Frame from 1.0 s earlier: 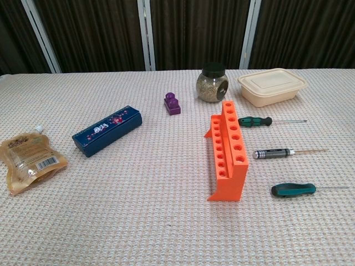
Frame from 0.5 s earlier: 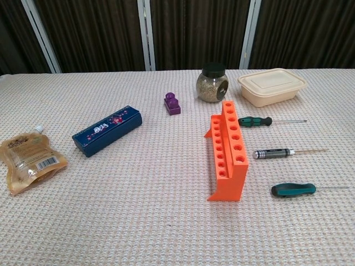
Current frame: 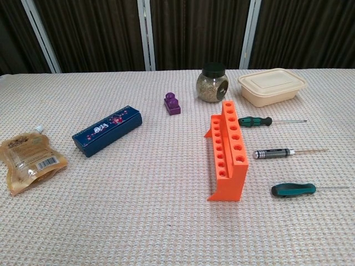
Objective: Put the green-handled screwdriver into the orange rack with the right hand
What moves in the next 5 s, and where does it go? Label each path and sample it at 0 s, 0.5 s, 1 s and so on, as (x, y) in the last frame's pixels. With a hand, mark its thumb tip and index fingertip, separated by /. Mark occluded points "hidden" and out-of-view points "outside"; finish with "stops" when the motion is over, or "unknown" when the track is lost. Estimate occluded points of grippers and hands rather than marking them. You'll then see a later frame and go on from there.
teal and black screwdriver: (300, 190) (300, 190) (300, 190) (298, 191) (292, 193) (285, 185) (284, 166) (287, 124) (278, 67) (261, 69) (249, 78)
right robot hand: outside outside (318, 182)/(304, 171) (310, 191)/(297, 180) (294, 199)/(282, 186) (286, 191)/(272, 180) (284, 174)/(270, 165) (289, 131)/(276, 112) (280, 67)/(264, 59) (264, 69)/(249, 60) (252, 78)/(238, 68)

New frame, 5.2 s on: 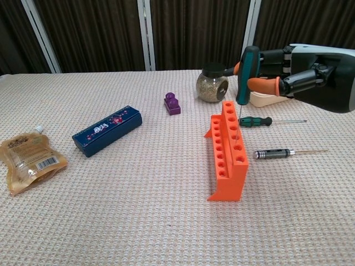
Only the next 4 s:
teal and black screwdriver: (246, 82) (247, 87) (250, 110) (249, 125) (249, 141) (253, 141) (254, 151) (256, 156) (257, 155)
right robot hand: (248, 83)/(235, 72) (249, 89)/(236, 78) (252, 111)/(239, 100) (251, 127)/(241, 114) (244, 135)/(240, 122) (241, 131)/(225, 109) (240, 107)/(220, 79) (298, 73)/(276, 50) outside

